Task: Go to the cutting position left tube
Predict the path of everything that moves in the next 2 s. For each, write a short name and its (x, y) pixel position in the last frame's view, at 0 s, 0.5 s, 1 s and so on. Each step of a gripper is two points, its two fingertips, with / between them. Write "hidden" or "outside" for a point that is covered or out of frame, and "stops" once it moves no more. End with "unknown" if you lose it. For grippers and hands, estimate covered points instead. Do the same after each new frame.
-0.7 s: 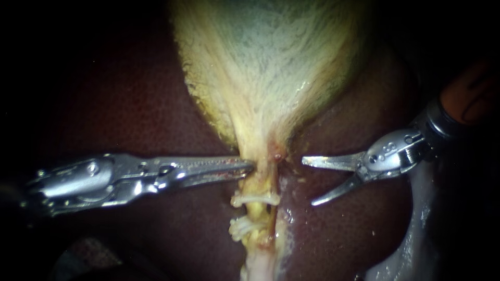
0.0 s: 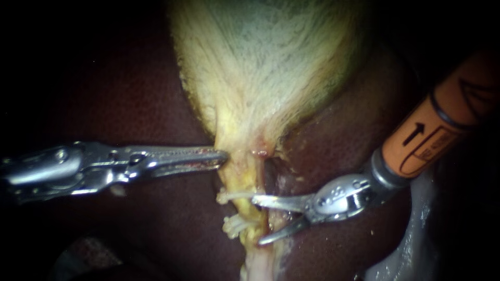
yellowish cystic duct tube: (246, 197) (243, 197) (237, 201) stops
white surgical clip: (240, 196) (238, 194) (230, 203) (233, 201) (234, 201)
pair of white surgical clips: (241, 225) (240, 223) (236, 229) (235, 233) (235, 236)
left gripper: (228, 155)/(226, 160) (221, 157)/(218, 162) (212, 167)/(209, 172) (224, 158)/(221, 164) (231, 156)/(228, 162)
right gripper: (253, 200)/(259, 243) (240, 205)/(245, 244) (246, 194)/(253, 234) (242, 207)/(237, 245) (242, 213)/(222, 248)

